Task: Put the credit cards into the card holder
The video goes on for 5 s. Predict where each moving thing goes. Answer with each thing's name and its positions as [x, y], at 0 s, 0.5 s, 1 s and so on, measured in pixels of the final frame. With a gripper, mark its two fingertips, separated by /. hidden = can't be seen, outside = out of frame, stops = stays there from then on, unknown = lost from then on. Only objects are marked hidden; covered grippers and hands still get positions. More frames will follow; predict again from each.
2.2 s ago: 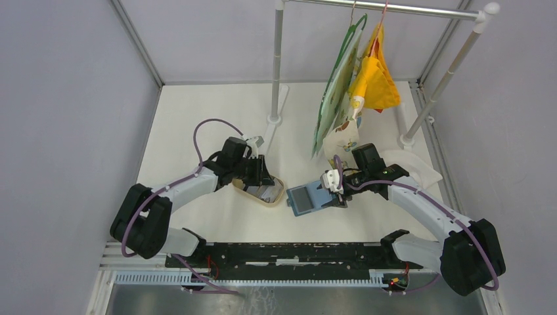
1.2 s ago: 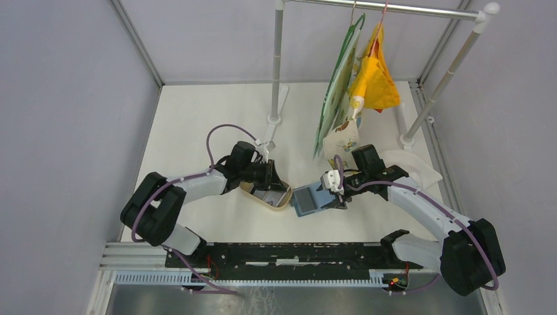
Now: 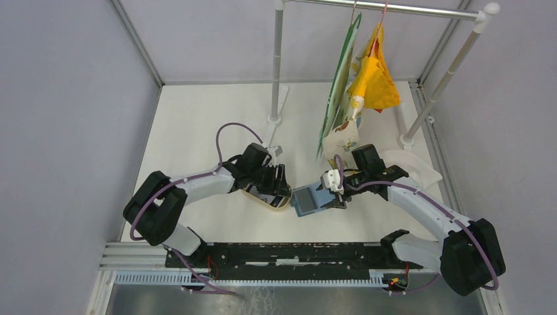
black credit card: [275, 197] [273, 196] [267, 193] hidden [261, 191] [261, 191] [263, 191] hidden hidden hidden hidden
light grey credit cards: [264, 193] [264, 193] [263, 191] [260, 191] [270, 193] [271, 193] [273, 194] stops
robot's left gripper: [280, 194]/[290, 195] [283, 192]/[286, 192] [279, 188]/[281, 188] [276, 186]/[277, 186] [270, 191]/[273, 191] [269, 191]/[276, 191] [272, 192]/[277, 192] [279, 191]/[281, 192] [286, 191]/[287, 192] [287, 195]/[290, 195] [287, 197]/[291, 197]

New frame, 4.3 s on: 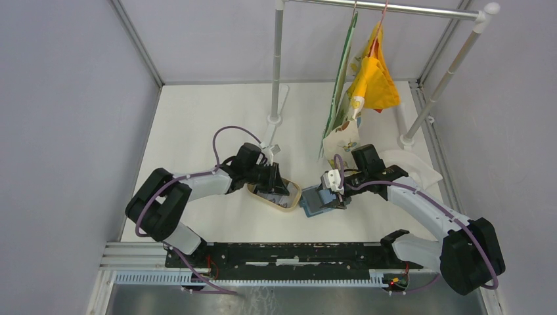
black credit card: hidden hidden hidden hidden [277, 188] [270, 182] [275, 178] [294, 179] [305, 182] [310, 184] [312, 190]
robot's left gripper: [287, 194]/[289, 194] [287, 197]/[291, 197] [288, 196]/[291, 196] [285, 194]/[288, 194] [281, 188]/[283, 188] [272, 183]/[272, 183] [271, 174]/[271, 174] [293, 178]/[293, 178] [304, 180]/[304, 180] [309, 183]/[309, 183] [297, 180]/[309, 193]
robot's right gripper: [320, 207]/[316, 190] [320, 207]/[316, 190] [320, 207]/[316, 190] [320, 207]/[316, 190] [320, 207]/[316, 191] [320, 207]/[316, 191] [320, 207]/[316, 191] [314, 195]/[314, 180] [312, 187]/[312, 176] [312, 182]/[312, 182] [315, 183]/[315, 183]

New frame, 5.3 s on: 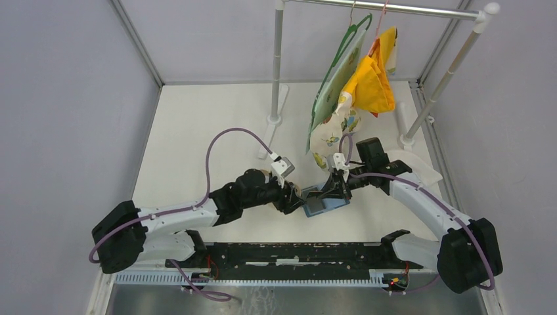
black credit card: [315, 200] [318, 199] [316, 196] [320, 189] [329, 191] [332, 194] [329, 193] [328, 192] [329, 193] [328, 194] [326, 199]
robot's left gripper: [298, 191]/[306, 201] [314, 203]/[314, 203] [314, 200]/[314, 200] [307, 192]/[309, 194] [309, 203]/[312, 205] [317, 200]/[320, 201] [308, 201]/[310, 201] stops
robot's right gripper: [317, 196]/[317, 196] [318, 199]/[317, 194] [318, 193]/[317, 187] [319, 186]/[319, 186] [331, 186]/[331, 186] [331, 186]/[331, 186] [329, 185]/[329, 185] [331, 186]/[331, 186] [330, 185]/[330, 185] [330, 187]/[330, 187] [327, 192]/[327, 192]

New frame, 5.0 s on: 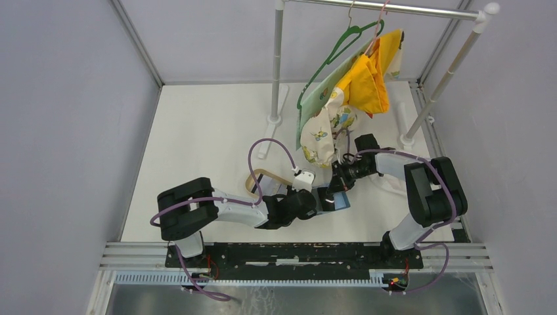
robot's left gripper: [305, 201]/[306, 201] [305, 201]/[306, 201] [305, 201]/[306, 201] [305, 201]/[306, 201] [305, 201]/[306, 201] [305, 201]/[306, 201] [305, 201]/[306, 201] [305, 201]/[307, 201] [321, 200]/[324, 201] [340, 200]/[340, 200] [335, 198]/[335, 198]

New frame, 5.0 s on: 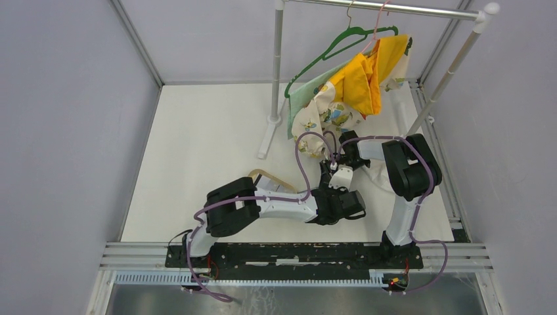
blue card holder: [329, 202] [329, 202] [327, 202] [324, 203] [319, 203] stops
robot's left gripper: [334, 198]/[334, 198] [329, 196]/[332, 197] [326, 196]/[329, 196] [316, 194]/[319, 194] [312, 189]/[318, 189] [302, 203]/[314, 208] [291, 212]/[307, 216] [287, 207]/[303, 207] [294, 203]/[294, 203] [306, 192]/[306, 192] [329, 187]/[329, 187]
robot's right gripper: [318, 195]/[318, 195] [317, 195]/[319, 195] [319, 193]/[321, 193] [322, 188]/[324, 188] [330, 180]/[332, 178] [341, 176]/[351, 153] [337, 196]/[342, 180] [337, 197]/[342, 185] [338, 197]/[343, 186] [334, 198]/[338, 191] [330, 202]/[333, 198]

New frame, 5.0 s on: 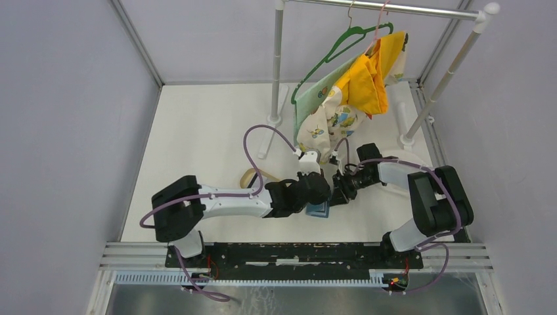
blue card holder: [318, 204] [319, 204] [322, 205] [324, 206] [325, 206] [327, 206] [328, 205] [329, 203] [313, 188] [308, 190] [311, 197]
robot's left gripper: [328, 187]/[328, 187] [336, 199]/[336, 199] [342, 205]/[342, 205] [331, 204]/[346, 208] [312, 201]/[324, 205] [307, 205]/[320, 210] [319, 206]/[325, 208] [323, 204]/[323, 204] [307, 191]/[307, 191] [310, 197]/[310, 197] [311, 208]/[311, 208]
robot's right gripper: [329, 203]/[331, 200] [338, 185]/[342, 180] [331, 193]/[332, 192] [330, 196]/[331, 195] [331, 196]/[331, 195] [332, 195]/[333, 195] [334, 194]/[334, 194] [332, 196]/[334, 191] [339, 183]/[341, 175] [343, 180]/[346, 173] [343, 180]/[347, 173]

